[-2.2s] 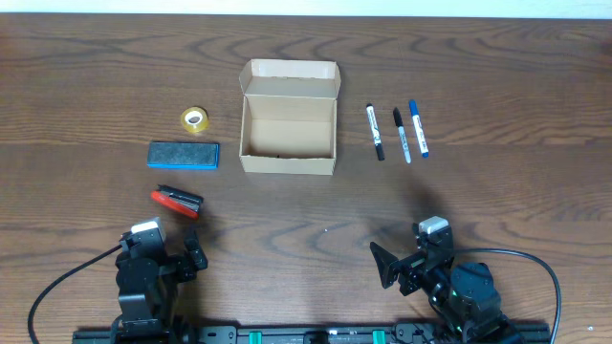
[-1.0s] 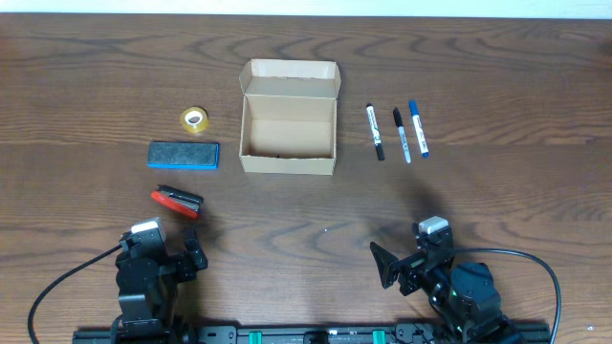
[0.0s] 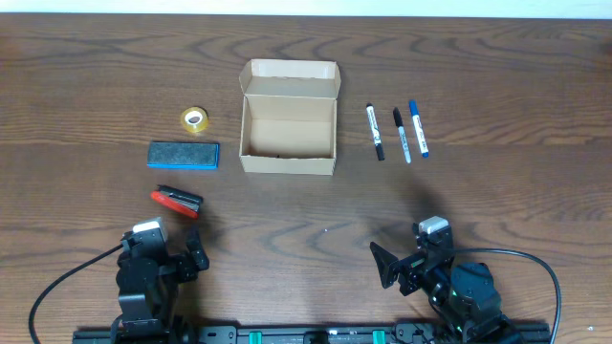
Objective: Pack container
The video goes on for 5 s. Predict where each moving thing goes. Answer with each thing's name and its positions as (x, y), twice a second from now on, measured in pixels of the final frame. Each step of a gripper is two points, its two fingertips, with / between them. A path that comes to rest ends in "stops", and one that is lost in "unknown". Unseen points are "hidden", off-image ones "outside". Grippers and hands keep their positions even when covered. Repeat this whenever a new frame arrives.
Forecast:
robot's left gripper: (148, 237)/(194, 228) (160, 239)/(205, 232) (139, 222)/(190, 212) (164, 186)/(210, 177) (162, 189)/(201, 163) (150, 168)/(184, 135) (161, 165)/(189, 132) (173, 169)/(198, 135) (178, 172)/(199, 144) (183, 167)/(195, 150) (183, 166)/(194, 151)

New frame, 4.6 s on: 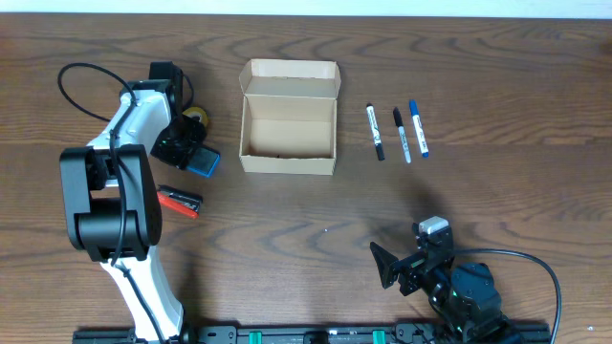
blue whiteboard eraser: (185, 155) (184, 159) (202, 141) (253, 120) (292, 124) (293, 132) (287, 137) (283, 140) (281, 140) (282, 145) (286, 150)
robot's left gripper: (184, 166)/(194, 150) (182, 169)/(194, 153) (171, 144)/(184, 128) (255, 130)/(268, 111) (292, 131)/(299, 109) (293, 144)/(298, 123) (289, 148)/(292, 128) (285, 149)/(286, 129) (283, 151)/(284, 131) (283, 155)/(284, 127) (292, 150)/(297, 119)

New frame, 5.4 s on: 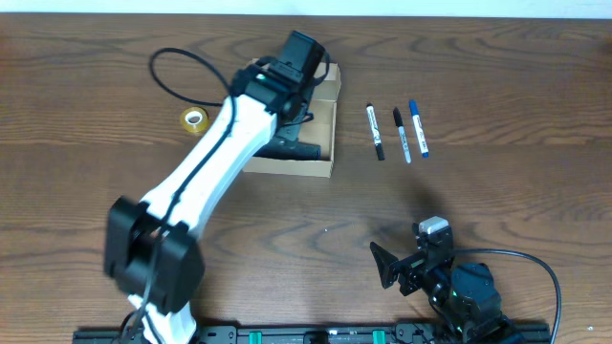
red and black stapler: hidden (177, 201) (177, 201) (177, 201) (177, 201) (177, 201) (177, 201) (178, 200) (180, 199) (180, 203) (197, 184)
robot's left gripper: (282, 131)/(296, 91) (210, 160)/(239, 116) (150, 171)/(188, 132) (136, 193)/(171, 155) (158, 216)/(187, 180) (169, 220)/(198, 188) (175, 219)/(202, 188) (181, 213)/(199, 192) (185, 210)/(196, 198) (187, 209)/(194, 201) (190, 190)/(196, 182)

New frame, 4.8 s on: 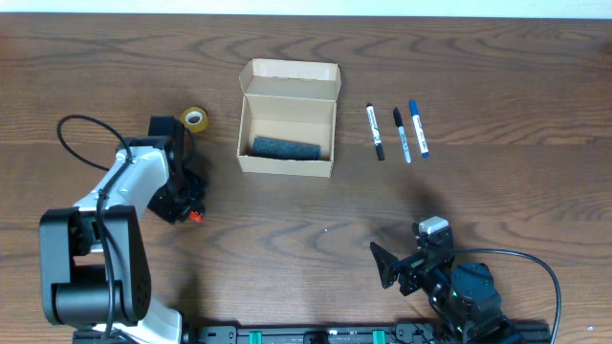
red and black stapler: (180, 205) (222, 152) (273, 119) (287, 117) (283, 121) (281, 122) (281, 124) (282, 125) stops
robot's left gripper: (186, 215)/(193, 207) (219, 151)/(225, 143) (289, 114)/(295, 106) (298, 124)/(302, 115) (287, 124)/(290, 115) (285, 130)/(287, 121) (283, 134)/(286, 120) (282, 135)/(287, 118) (285, 133)/(291, 117) (287, 113)/(298, 96) (233, 90)/(260, 73)

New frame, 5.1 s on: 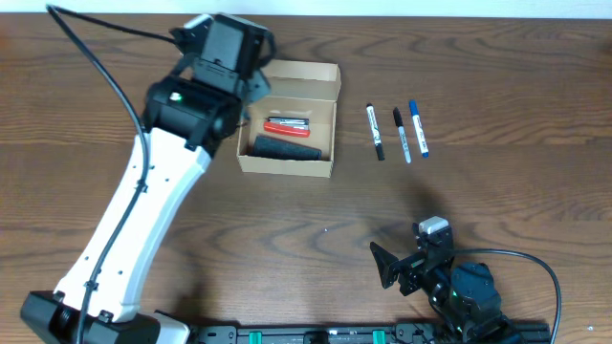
yellow tape roll: hidden (194, 119) (194, 119) (194, 119) (194, 119) (194, 119) (191, 119) (190, 119) (190, 121) (197, 106) (206, 88)
robot's left gripper: (215, 85)/(245, 69) (130, 96)/(176, 77) (145, 108)/(190, 99) (157, 125)/(197, 118) (162, 121)/(196, 115) (167, 124)/(195, 119) (166, 125)/(186, 120) (169, 124)/(186, 120) (176, 125)/(187, 122) (179, 127)/(183, 126) (166, 86)/(171, 85)

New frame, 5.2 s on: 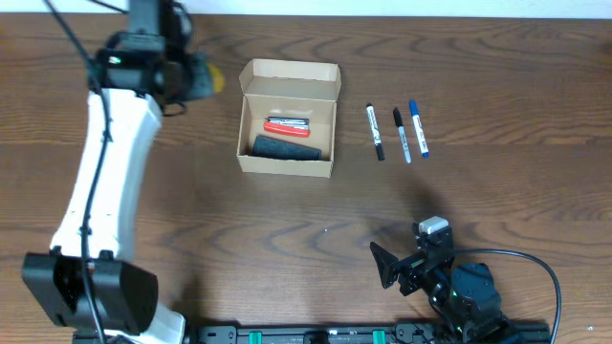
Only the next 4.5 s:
yellow tape roll: (209, 80) (296, 121) (312, 142) (311, 149) (312, 152) stops
robot's left gripper: (197, 83)/(202, 83) (283, 121)/(287, 121) (302, 139)/(305, 140) (302, 148)/(308, 150) (289, 147)/(320, 156) (276, 118)/(316, 129) (220, 133)/(267, 146) (191, 157)/(242, 176) (171, 211)/(228, 237) (177, 214)/(231, 241)
robot's right gripper: (373, 245)/(412, 227) (373, 245)/(412, 227) (373, 245)/(412, 227) (373, 245)/(412, 227) (373, 245)/(412, 227) (373, 245)/(412, 227) (373, 245)/(412, 227) (373, 245)/(412, 227) (373, 245)/(412, 227) (366, 247)/(397, 240)

